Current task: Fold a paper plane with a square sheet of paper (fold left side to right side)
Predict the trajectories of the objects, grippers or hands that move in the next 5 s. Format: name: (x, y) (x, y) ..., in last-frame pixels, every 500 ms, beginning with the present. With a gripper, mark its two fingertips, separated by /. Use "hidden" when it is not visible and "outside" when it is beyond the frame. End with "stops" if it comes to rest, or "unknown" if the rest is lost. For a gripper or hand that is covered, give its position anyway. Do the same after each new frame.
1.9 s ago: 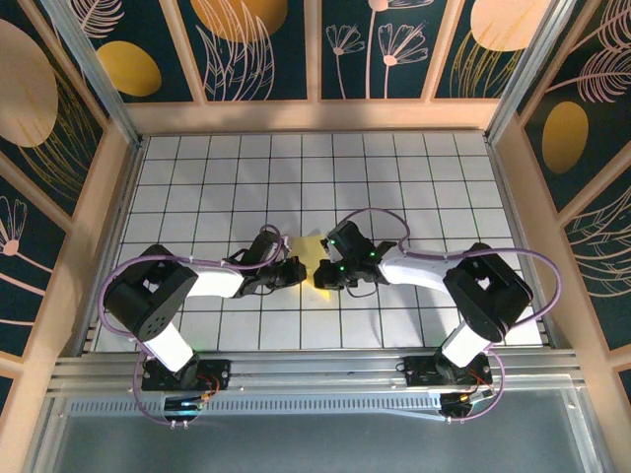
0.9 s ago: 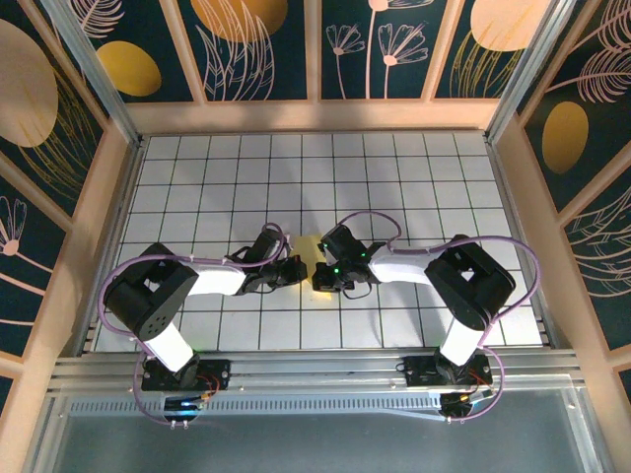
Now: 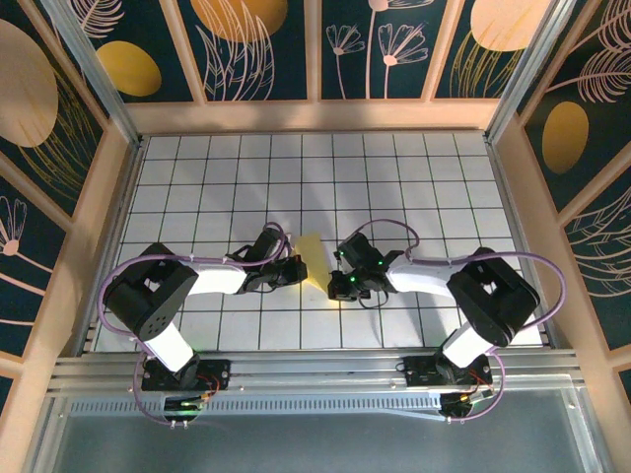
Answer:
robot's left gripper: (304, 273)/(305, 273) (305, 271)/(308, 270) (272, 259)/(286, 252) (260, 270)/(277, 258) (269, 270)/(286, 256) (280, 263)/(294, 251) (288, 261)/(300, 249) (295, 257)/(302, 250) (299, 251)/(299, 251) (298, 244)/(298, 244) (298, 245)/(298, 245)
robot's right gripper: (332, 296)/(332, 296) (339, 274)/(348, 275) (326, 266)/(337, 263) (321, 263)/(327, 262) (322, 262)/(324, 262) (322, 255)/(323, 255) (325, 259)/(325, 259) (325, 259)/(325, 259) (332, 254)/(340, 253) (315, 273)/(330, 268) (316, 284)/(331, 279)

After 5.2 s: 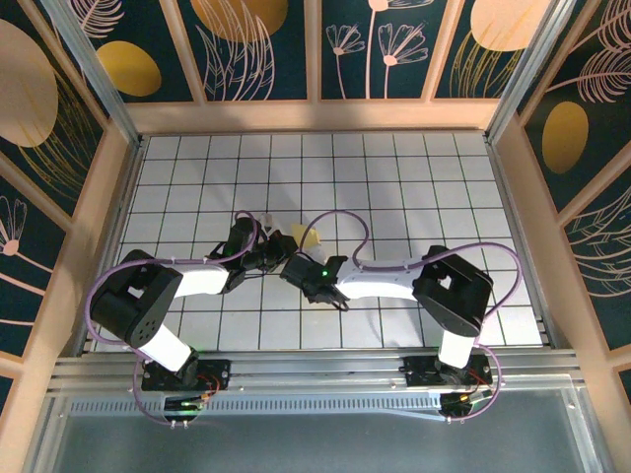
yellow paper sheet: (308, 257) (307, 258) (306, 258) (306, 258) (303, 260) (301, 265) (299, 269) stops
robot's left gripper: (298, 245)/(298, 245) (298, 246)/(298, 245) (297, 247)/(297, 247) (297, 248)/(297, 247) (289, 249)/(296, 242) (256, 242)/(267, 232) (261, 266)/(269, 260) (277, 276)/(285, 270) (284, 269)/(294, 262) stops
robot's right gripper: (316, 287)/(329, 281) (317, 283)/(324, 280) (320, 283)/(325, 281) (322, 283)/(327, 280) (324, 282)/(325, 282) (318, 286)/(319, 286) (315, 294)/(316, 294) (315, 294)/(315, 294) (314, 295)/(314, 295) (314, 295)/(314, 295) (309, 291)/(314, 290)

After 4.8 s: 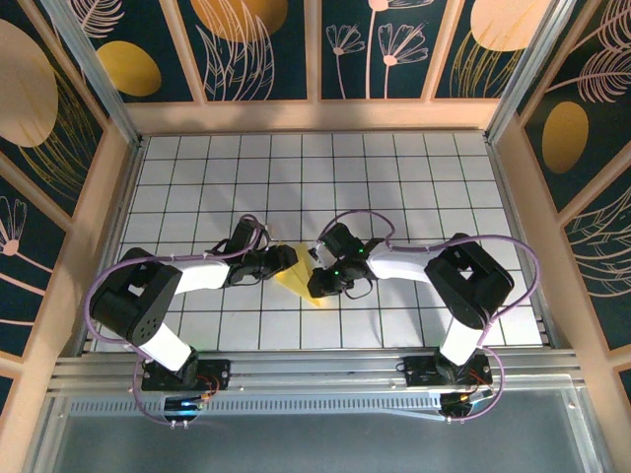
robot's left gripper: (284, 266)/(295, 260) (284, 265)/(295, 260) (284, 265)/(295, 259) (283, 265)/(295, 259) (283, 265)/(295, 259) (283, 265)/(294, 259) (283, 265)/(295, 259) (281, 254)/(295, 247) (292, 251)/(294, 251) (293, 261)/(294, 261) (291, 265)/(291, 265)
robot's right gripper: (311, 294)/(314, 294) (309, 270)/(318, 268) (303, 267)/(311, 266) (305, 271)/(308, 271) stops

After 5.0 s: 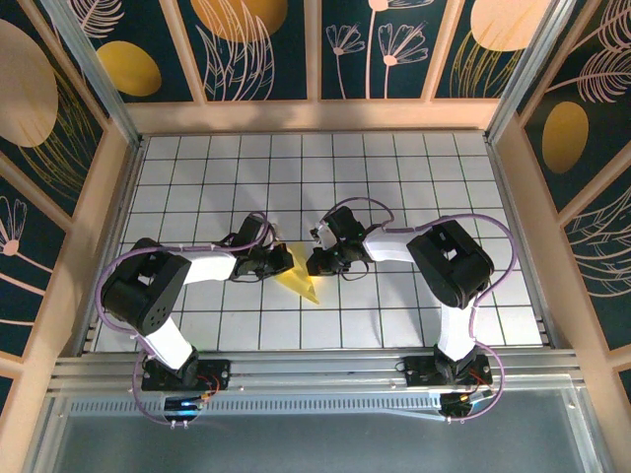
robot's right gripper: (309, 274)/(309, 274) (310, 262)/(317, 262) (309, 285)/(309, 285) (308, 293)/(308, 293) (307, 298)/(307, 298) (307, 300)/(307, 300) (308, 301)/(308, 301) (308, 302)/(308, 302) (309, 304)/(310, 304) (316, 310)/(316, 310) (306, 288)/(306, 288)

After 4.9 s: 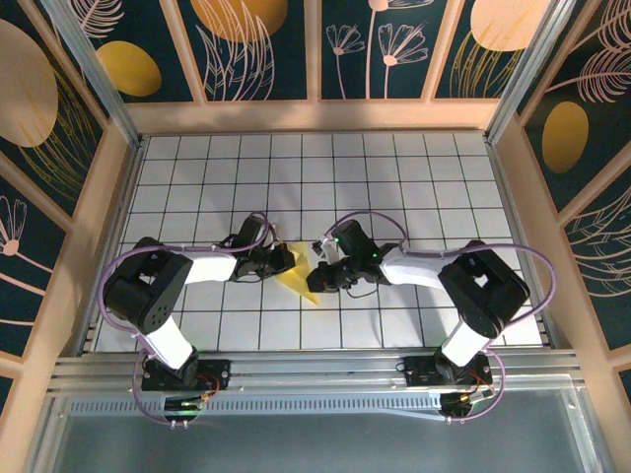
robot's left gripper: (292, 264)/(292, 264) (292, 264)/(292, 264) (292, 263)/(292, 263) (290, 255)/(290, 254) (298, 271)/(298, 270) (298, 267)/(299, 267) (297, 267)/(297, 267) (281, 253)/(281, 253) (277, 243)/(278, 243) (270, 228)/(271, 228) (291, 256)/(291, 256)

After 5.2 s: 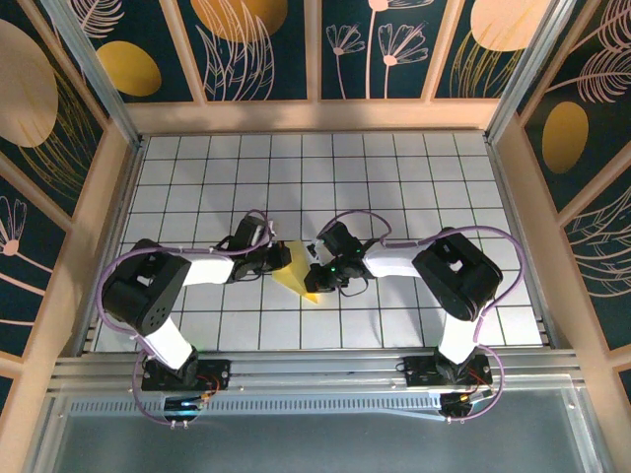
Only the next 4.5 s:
robot's left gripper: (289, 257)/(289, 257) (288, 256)/(289, 256) (288, 256)/(289, 256) (289, 256)/(289, 256) (289, 255)/(289, 255) (289, 255)/(290, 255) (289, 255)/(289, 255) (289, 255)/(289, 255) (291, 246)/(295, 245) (257, 238)/(268, 234)
robot's right gripper: (308, 290)/(309, 290) (306, 278)/(306, 278) (301, 276)/(301, 276) (303, 281)/(303, 281) (305, 283)/(305, 283) (310, 289)/(311, 289) (314, 295)/(315, 295) (319, 300)/(319, 300) (326, 284)/(335, 284) (310, 266)/(319, 265)

